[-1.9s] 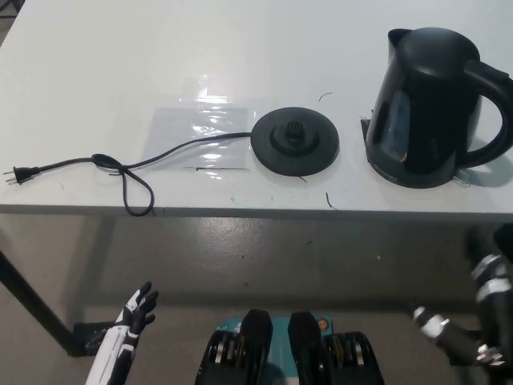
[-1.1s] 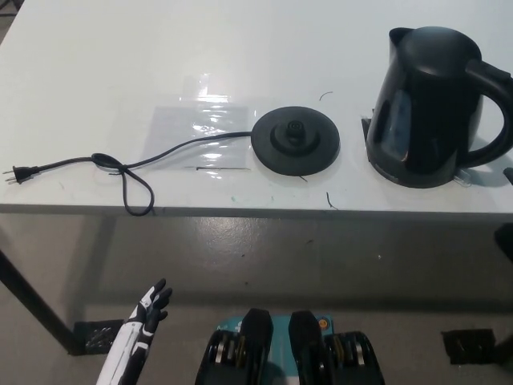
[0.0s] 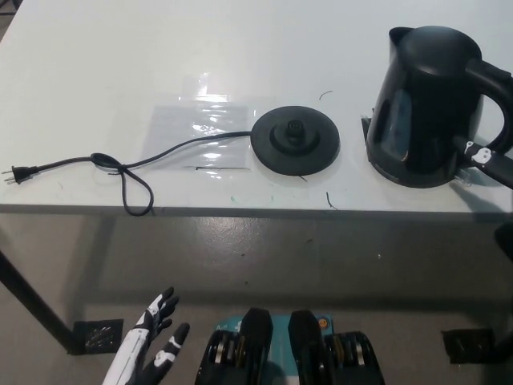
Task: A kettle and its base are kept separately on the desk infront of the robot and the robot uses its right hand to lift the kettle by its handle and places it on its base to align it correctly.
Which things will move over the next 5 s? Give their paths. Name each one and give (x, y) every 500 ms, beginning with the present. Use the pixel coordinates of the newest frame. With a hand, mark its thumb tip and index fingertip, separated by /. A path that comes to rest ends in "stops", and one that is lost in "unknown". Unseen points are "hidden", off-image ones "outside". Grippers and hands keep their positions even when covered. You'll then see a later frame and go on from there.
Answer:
black electric kettle: (436, 107) (436, 107) (441, 106) (456, 102) (460, 101) (449, 72) (422, 66) (390, 73) (375, 54) (356, 27) (318, 30)
left robot hand: (187, 324)/(172, 287) (188, 330)/(172, 289) (189, 326)/(172, 289) (186, 321)/(171, 284) (183, 316)/(172, 281) (182, 314)/(172, 280) (182, 314)/(172, 280) (183, 317)/(175, 282) (185, 319)/(176, 284) (188, 321)/(178, 285) (192, 323)/(181, 285)
right robot hand: (454, 138)/(511, 81) (450, 135)/(511, 79) (494, 90)/(511, 53) (506, 85)/(511, 48) (511, 83)/(511, 44) (495, 44)/(511, 8) (460, 36)/(495, 5) (422, 37)/(460, 1) (407, 18)/(448, 0) (388, 0)/(433, 0) (343, 0)/(387, 0)

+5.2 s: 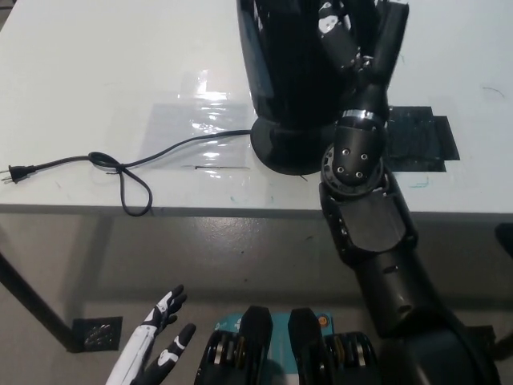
black electric kettle: (303, 35) (295, 53) (291, 64) (293, 70) (308, 79) (318, 83) (301, 88) (294, 89) stops
left robot hand: (193, 324)/(182, 286) (198, 326)/(185, 286) (199, 325)/(186, 286) (200, 323)/(187, 282) (200, 320)/(187, 279) (200, 318)/(188, 275) (201, 314)/(190, 272) (202, 310)/(191, 268) (204, 311)/(193, 270) (206, 312)/(195, 272) (206, 313)/(197, 273)
right robot hand: (326, 0)/(367, 0) (313, 9)/(346, 0) (305, 17)/(337, 0) (310, 28)/(338, 4) (337, 56)/(362, 27) (355, 74)/(383, 48) (340, 73)/(359, 50) (333, 73)/(349, 44) (335, 74)/(374, 33) (332, 80)/(371, 35) (323, 74)/(363, 23)

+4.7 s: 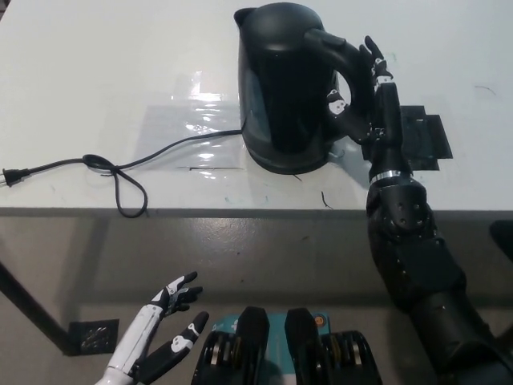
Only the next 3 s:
left robot hand: (207, 313)/(196, 273) (205, 314)/(198, 274) (205, 314)/(199, 275) (206, 314)/(196, 273) (187, 299)/(178, 260) (151, 277)/(155, 244) (141, 278)/(148, 240)
right robot hand: (330, 85)/(367, 36) (318, 67)/(360, 14) (327, 51)/(374, 0) (386, 62)/(447, 6) (441, 190)/(511, 118) (429, 336)/(489, 263) (406, 334)/(453, 251)

